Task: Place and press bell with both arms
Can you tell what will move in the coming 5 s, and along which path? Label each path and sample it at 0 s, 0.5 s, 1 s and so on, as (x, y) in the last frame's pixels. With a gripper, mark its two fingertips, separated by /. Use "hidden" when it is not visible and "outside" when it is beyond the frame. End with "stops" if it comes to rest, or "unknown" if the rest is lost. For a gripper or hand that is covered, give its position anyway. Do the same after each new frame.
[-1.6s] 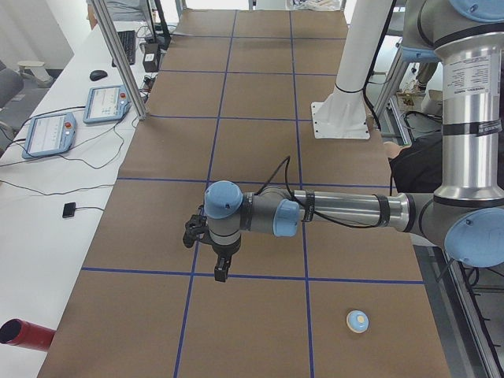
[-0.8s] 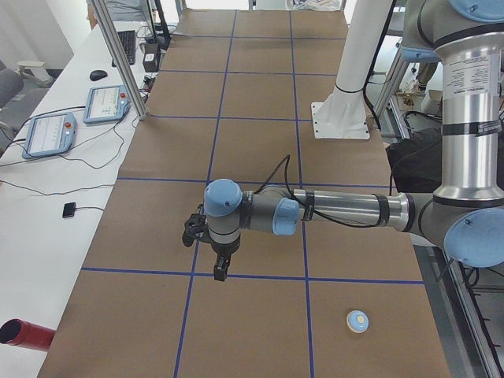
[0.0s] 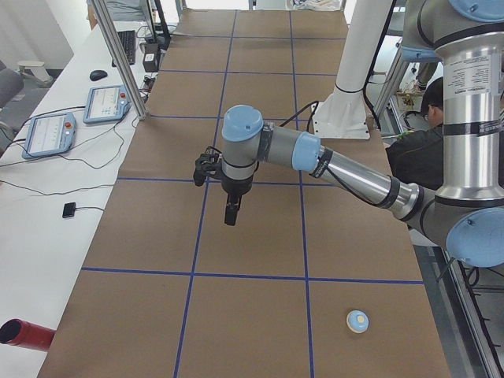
robot's left gripper: (236, 218)/(239, 192) (265, 183)/(254, 163) (286, 173)/(268, 161) (307, 184)/(285, 179) (328, 213)/(303, 212) (346, 248)/(319, 246) (356, 273)/(329, 271) (360, 293)/(332, 292) (373, 301)/(345, 300) (378, 310)/(350, 309) (377, 315)/(349, 314)

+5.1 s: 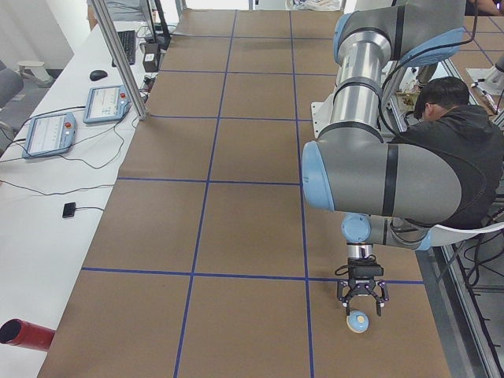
small blue bell: (358, 321) (358, 321) (358, 321) (358, 322) (361, 323) (363, 325) (363, 323) (364, 320) (365, 296) (363, 264) (338, 228)
robot's left gripper: (377, 316)/(349, 315) (376, 322)/(348, 321) (377, 322)/(348, 321) (377, 323)/(349, 322) (377, 324)/(349, 323) (373, 325)/(352, 324) (372, 334)/(351, 332) (374, 325)/(352, 324) (376, 301)/(355, 301) (376, 265)/(356, 264) (373, 221)/(355, 221)

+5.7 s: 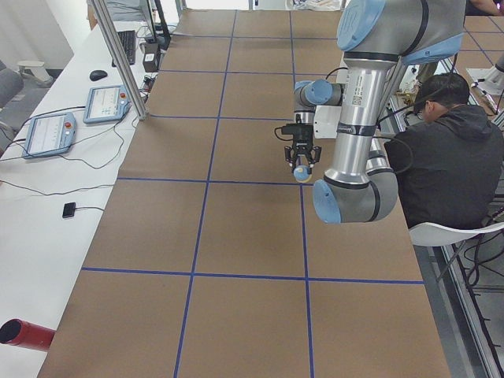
small blue bell: (302, 173) (272, 154) (243, 134) (228, 120) (227, 114) (227, 113) (226, 113) (227, 113) (228, 113) hidden (228, 113)
robot's left gripper: (309, 175)/(295, 174) (256, 152)/(248, 145) (233, 132)/(231, 124) (226, 124)/(228, 115) (226, 115)/(230, 107) (224, 117)/(228, 109) (224, 115)/(227, 107) (222, 113)/(227, 101) (209, 107)/(215, 95) (187, 128)/(196, 116) (175, 157)/(185, 143)
robot's right gripper: (257, 7)/(257, 1) (257, 7)/(256, 1) (255, 6)/(255, 1) (252, 6)/(251, 0) (253, 8)/(251, 2) (253, 8)/(251, 3) (252, 8)/(251, 3) (252, 8)/(250, 2) (248, 9)/(246, 4) (232, 26)/(233, 21) (227, 53)/(230, 47)

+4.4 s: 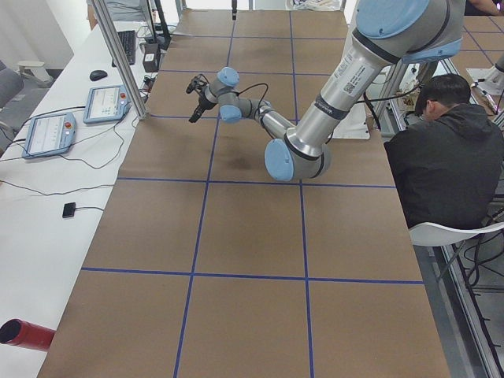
robot's left gripper: (191, 122)/(199, 109) (175, 153)/(186, 139) (184, 180)/(195, 164) (194, 208)/(209, 192) (196, 222)/(212, 205) (196, 224)/(211, 206) (195, 225)/(211, 207) (195, 226)/(210, 208) (195, 226)/(211, 208) (193, 227)/(209, 209) (187, 233)/(204, 214)
robot's right gripper: (235, 21)/(234, 16) (227, 48)/(230, 42) (226, 74)/(230, 66) (224, 91)/(226, 82) (223, 105)/(225, 98) (226, 105)/(226, 105) (227, 107)/(227, 107) (227, 108)/(227, 108) (227, 108)/(227, 108) (223, 103)/(223, 103) (220, 82)/(221, 77)

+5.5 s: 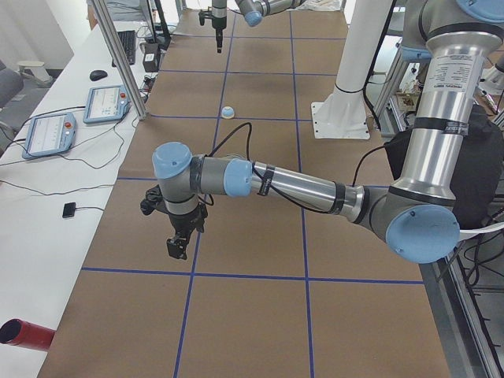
robot's left gripper: (184, 257)/(200, 233) (183, 270)/(199, 244) (187, 276)/(202, 249) (190, 281)/(204, 254) (196, 288)/(208, 259) (212, 290)/(220, 261) stops
robot's right gripper: (220, 53)/(219, 45) (230, 23)/(227, 16) (246, 11)/(244, 4) (252, 9)/(251, 3) (252, 9)/(251, 3) stops

